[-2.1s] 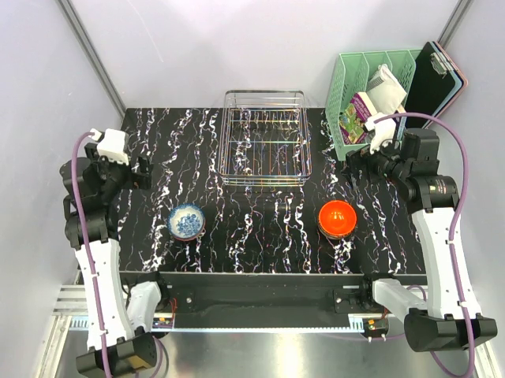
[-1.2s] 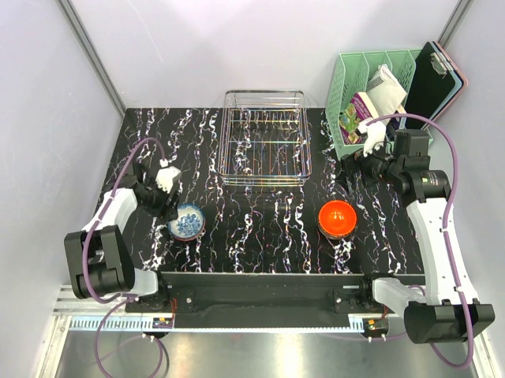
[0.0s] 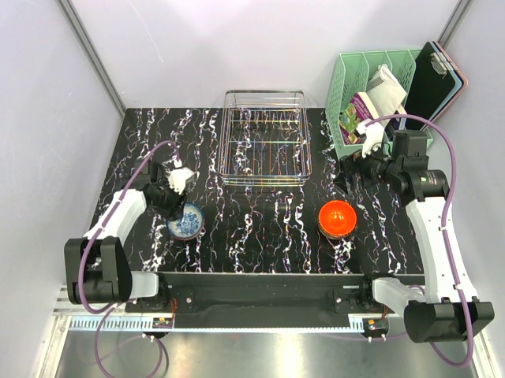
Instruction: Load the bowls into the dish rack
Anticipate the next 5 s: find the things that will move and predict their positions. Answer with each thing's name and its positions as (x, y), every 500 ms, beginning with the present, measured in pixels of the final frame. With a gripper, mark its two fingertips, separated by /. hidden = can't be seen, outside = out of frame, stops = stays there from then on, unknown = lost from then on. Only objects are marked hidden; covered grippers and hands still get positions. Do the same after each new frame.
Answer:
blue and white floral bowl: (185, 220) (186, 220) (187, 220) (186, 218) (186, 219) (187, 220) (188, 218) (195, 206) (221, 180) (244, 171) (259, 164)
robot's left gripper: (174, 210)/(182, 216) (177, 212)/(177, 212) (175, 210)/(175, 210) (175, 209)/(175, 209) (175, 210)/(177, 211) (176, 210)/(176, 210) (176, 210)/(176, 210) (180, 199)/(180, 199) (215, 164)/(215, 164) (250, 161)/(250, 161) (254, 149)/(254, 149)
robot's right gripper: (335, 181)/(357, 167) (334, 183)/(355, 169) (332, 183)/(353, 170) (331, 183)/(352, 171) (329, 185)/(349, 172) (327, 186)/(347, 173) (325, 187)/(345, 174) (318, 188)/(336, 176) (295, 153)/(306, 150) (275, 146)/(279, 150) (274, 151)/(276, 157)

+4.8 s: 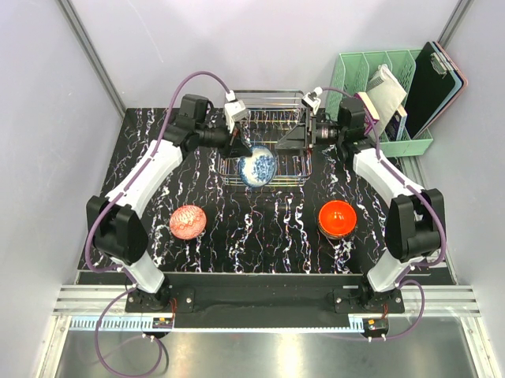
blue and white floral bowl: (257, 166) (260, 162) (263, 163) (264, 164) (264, 163) (275, 148) (299, 126) (297, 116) (288, 117) hidden hidden
robot's left gripper: (252, 153)/(252, 153) (255, 148)/(255, 148) (259, 148)/(259, 148) (258, 148)/(258, 148) (253, 135)/(263, 153) (212, 118)/(230, 133) (186, 150)/(206, 162) (173, 168)/(194, 179) (168, 177)/(189, 187) (166, 184)/(187, 193) (166, 188)/(185, 197)
robot's right gripper: (275, 146)/(276, 152) (274, 153)/(275, 159) (272, 159)/(273, 165) (273, 159)/(272, 165) (273, 163)/(272, 169) (271, 147)/(281, 149) (291, 128)/(308, 125) (289, 112)/(306, 106) (282, 118)/(298, 111) (277, 122)/(291, 112) (276, 123)/(292, 111)

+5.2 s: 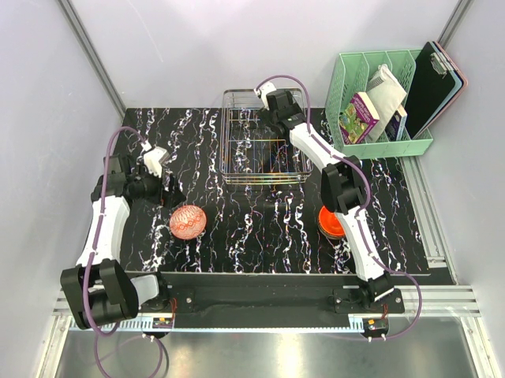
bowl with red patterned inside and blue zigzag outside: (188, 222) (188, 222) (187, 223) (186, 224) (189, 217) (204, 187) (218, 175) (224, 172) (231, 170) stops
robot's left gripper: (165, 188)/(185, 197) (160, 193)/(179, 204) (165, 212)/(179, 220) (176, 220)/(179, 222) (182, 218)/(182, 218) (203, 171)/(203, 171) (220, 165)/(220, 165) (225, 160)/(225, 160) (231, 159)/(231, 159) stops
robot's right gripper: (276, 124)/(294, 111) (281, 123)/(301, 111) (302, 118)/(328, 105) (300, 132)/(325, 118) (286, 143)/(309, 130) (249, 168)/(260, 167) (244, 159)/(245, 169) (244, 160)/(245, 169) (243, 163)/(244, 172) stops

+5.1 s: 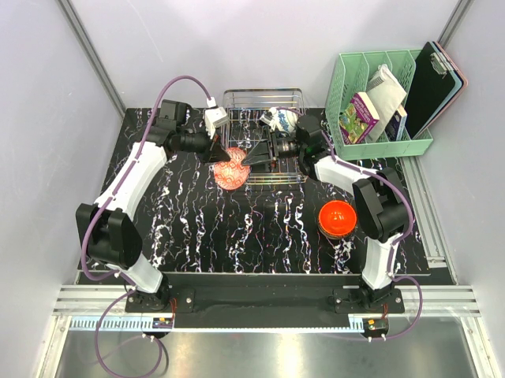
bowl with red patterned inside and blue zigzag outside: (231, 169) (233, 166) (237, 155) (262, 118) (263, 116) (259, 119) (255, 122) stops
robot's left gripper: (231, 158)/(231, 158) (228, 146)/(238, 165) (173, 139)/(190, 150) (164, 174)/(182, 184) (164, 184)/(182, 194) (162, 185)/(181, 195) (162, 189)/(180, 198) (163, 193)/(180, 202) (163, 192)/(180, 203) (179, 192)/(194, 208) (214, 179)/(226, 201)
robot's right gripper: (241, 164)/(242, 171) (240, 166)/(243, 173) (239, 153)/(249, 155) (253, 122)/(269, 116) (255, 117)/(271, 110) (250, 119)/(265, 110) (247, 124)/(261, 114) (245, 125)/(260, 114) (244, 130)/(262, 117) (283, 120)/(306, 105) (333, 196)/(349, 185)

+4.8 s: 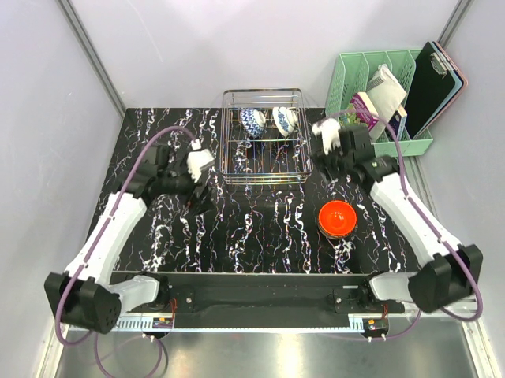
orange bowl: (337, 218) (337, 218) (337, 218) (337, 213) (337, 197) (323, 179) (301, 169) (291, 164) (284, 163) (281, 168) (277, 174)
robot's left gripper: (202, 185)/(215, 206) (223, 181)/(233, 204) (226, 181)/(236, 204) (227, 181)/(237, 205) (231, 182)/(241, 205) (245, 160)/(257, 181) (258, 149)/(272, 168) (262, 149)/(277, 166) (269, 158)/(275, 164) (267, 159)/(270, 162) (268, 162)/(268, 162)
robot's right gripper: (321, 172)/(338, 161) (341, 207)/(357, 196) (346, 211)/(357, 204) (348, 210)/(351, 208) (351, 200)/(351, 200) (343, 167)/(343, 167) (309, 153)/(309, 153) (300, 153)/(300, 153) (298, 151)/(298, 151) (294, 154)/(294, 154) (281, 159)/(290, 153)

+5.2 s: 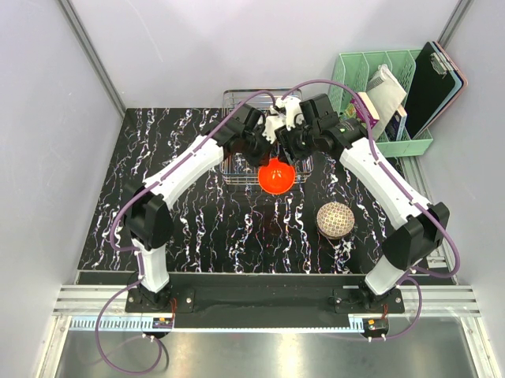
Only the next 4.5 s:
orange bowl: (276, 176) (269, 172) (261, 169) (254, 168) (255, 163) (256, 159) stops
robot's left gripper: (268, 163)/(268, 163) (262, 162)/(262, 162) (241, 149)/(241, 149) (247, 154)/(247, 154) (246, 151)/(246, 151) (247, 145)/(247, 145) (250, 146)/(250, 146) (250, 144)/(250, 144) (250, 143)/(250, 143) (245, 136)/(254, 148)
robot's right gripper: (280, 159)/(290, 153) (279, 160)/(297, 147) (289, 160)/(305, 147) (275, 165)/(279, 164) (276, 163)/(276, 165) (274, 161)/(274, 166) (275, 156)/(273, 162) (272, 157)/(271, 162) (268, 154)/(268, 159) (267, 155)/(267, 160)

